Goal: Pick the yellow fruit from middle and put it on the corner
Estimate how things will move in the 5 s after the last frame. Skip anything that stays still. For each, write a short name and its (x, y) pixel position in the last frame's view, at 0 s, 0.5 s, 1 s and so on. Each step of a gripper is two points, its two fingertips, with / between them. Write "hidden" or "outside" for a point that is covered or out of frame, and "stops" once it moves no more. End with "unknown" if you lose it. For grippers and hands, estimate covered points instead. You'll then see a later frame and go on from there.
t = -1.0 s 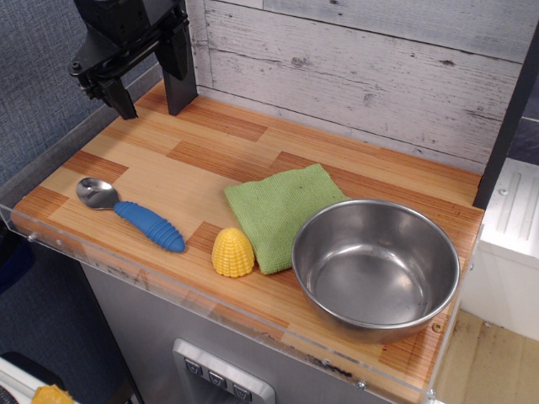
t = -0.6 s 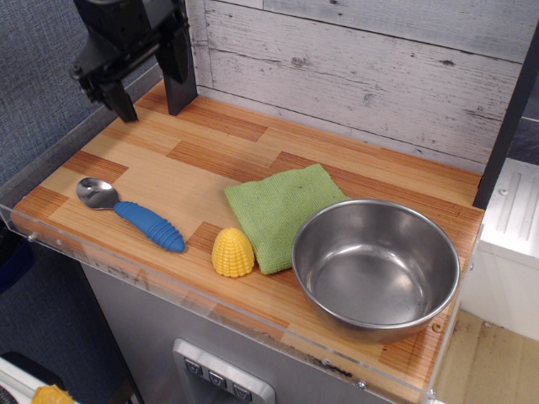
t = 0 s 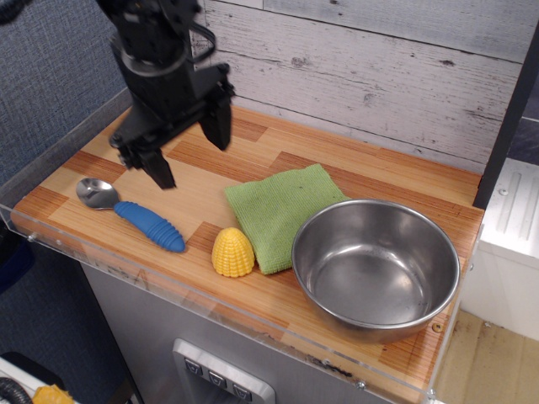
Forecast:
yellow toy corn: (232, 253) (232, 253) (232, 253) (231, 253) (230, 252) (225, 191) (210, 114) (189, 86) (189, 109) (204, 116) (206, 118)
black robot gripper: (168, 187)/(223, 150) (198, 237)/(257, 202) (205, 264)/(263, 231) (209, 266)/(259, 238) (213, 268)/(255, 245) (211, 208)/(248, 185) (198, 130)/(231, 106) (181, 101)/(207, 80) (182, 122)/(206, 103) (198, 127)/(224, 105) (196, 128)/(226, 102)

